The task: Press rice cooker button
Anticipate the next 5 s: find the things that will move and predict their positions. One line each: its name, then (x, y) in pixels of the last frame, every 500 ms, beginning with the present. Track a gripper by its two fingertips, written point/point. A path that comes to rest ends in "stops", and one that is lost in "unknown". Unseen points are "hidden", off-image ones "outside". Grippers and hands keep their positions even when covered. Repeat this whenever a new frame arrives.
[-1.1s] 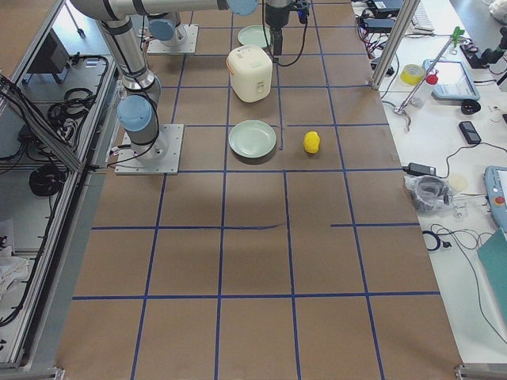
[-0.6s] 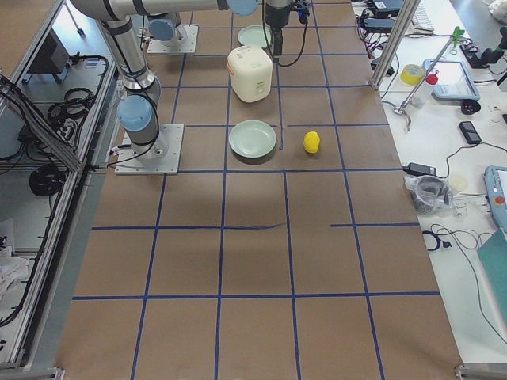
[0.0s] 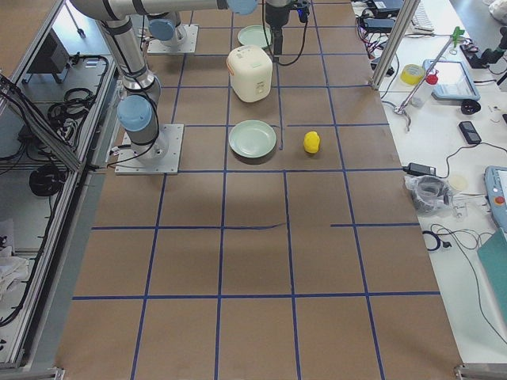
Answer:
robot gripper: (277, 55)/(277, 54) (276, 56)/(276, 55) (275, 57)/(275, 56) (274, 57)/(274, 56) (273, 58)/(273, 56) (268, 57)/(268, 55) (264, 57)/(264, 55) (262, 58)/(262, 57) (260, 62)/(260, 60) stops

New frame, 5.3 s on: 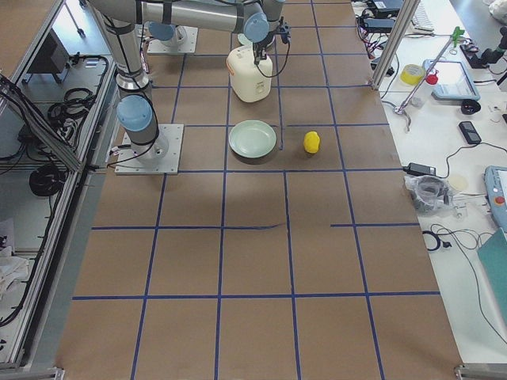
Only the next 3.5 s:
cream rice cooker with hinged lid: (250, 74) (250, 74) (250, 74) (249, 69) (248, 62) stops
robot gripper: (257, 65)/(257, 63) (256, 65)/(256, 64) (255, 66)/(255, 64) (261, 57)/(261, 55) (268, 45)/(268, 43) (274, 41)/(274, 39) (276, 48)/(276, 47) (279, 55)/(279, 54)

